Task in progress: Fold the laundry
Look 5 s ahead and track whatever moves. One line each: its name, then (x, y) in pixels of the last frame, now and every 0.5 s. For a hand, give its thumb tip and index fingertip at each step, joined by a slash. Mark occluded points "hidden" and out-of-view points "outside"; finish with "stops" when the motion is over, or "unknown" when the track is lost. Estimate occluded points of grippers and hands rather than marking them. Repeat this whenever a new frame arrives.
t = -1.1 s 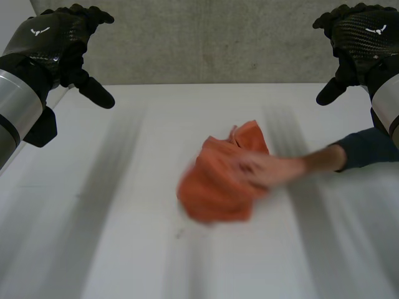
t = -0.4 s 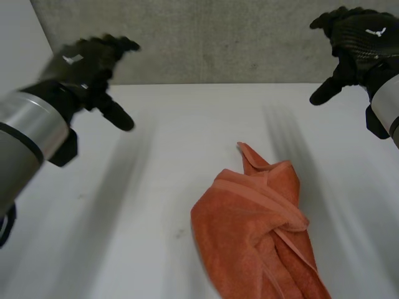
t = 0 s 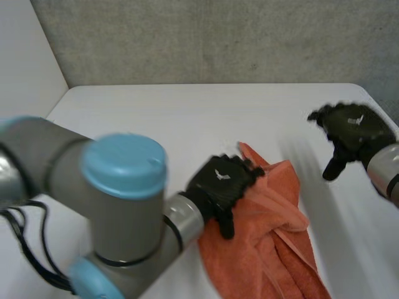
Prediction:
orange towel: (259, 230) (256, 215) (203, 186) (195, 190) (190, 190) (182, 189) (186, 190) (178, 34) (175, 100) (172, 166) (171, 179)
left robot hand: (228, 235)/(262, 173) (215, 187)/(235, 149) (134, 166)/(144, 132) (132, 205)/(154, 146) (135, 211)/(163, 159) (110, 210)/(133, 173) (105, 204)/(121, 179) (59, 25)/(62, 5) (73, 99)/(80, 74) (86, 173)/(97, 143) (88, 216)/(99, 188)
right robot hand: (327, 176)/(309, 118) (294, 175)/(282, 158) (296, 143)/(288, 135) (283, 183)/(274, 168) (265, 195)/(250, 171) (240, 212)/(214, 173) (241, 197)/(216, 174) (294, 9)/(287, 1) (285, 95)/(274, 78) (275, 181)/(260, 155) (273, 199)/(257, 171)

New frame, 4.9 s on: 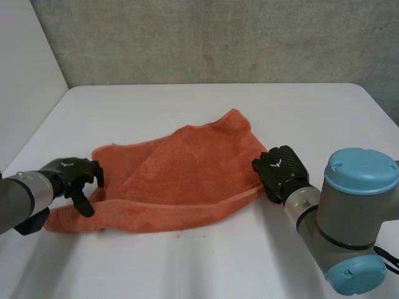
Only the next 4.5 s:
orange towel: (171, 179) (171, 179) (176, 179) (201, 191) (198, 41) (204, 127) (208, 160) (210, 161) (208, 136) (203, 92)
left robot hand: (89, 213)/(101, 185) (84, 226)/(94, 202) (82, 217)/(93, 197) (84, 203)/(96, 183) outside (94, 176)/(100, 154) (78, 176)/(86, 156) (58, 177)/(68, 158) (55, 155)/(64, 136) (62, 118)/(70, 98)
right robot hand: (273, 199)/(257, 171) (273, 200)/(257, 171) (282, 201)/(264, 173) (309, 194)/(287, 169) outside (291, 187)/(276, 161) (321, 186)/(302, 158) (357, 185)/(335, 155) (367, 159)/(347, 129) (358, 116)/(344, 87)

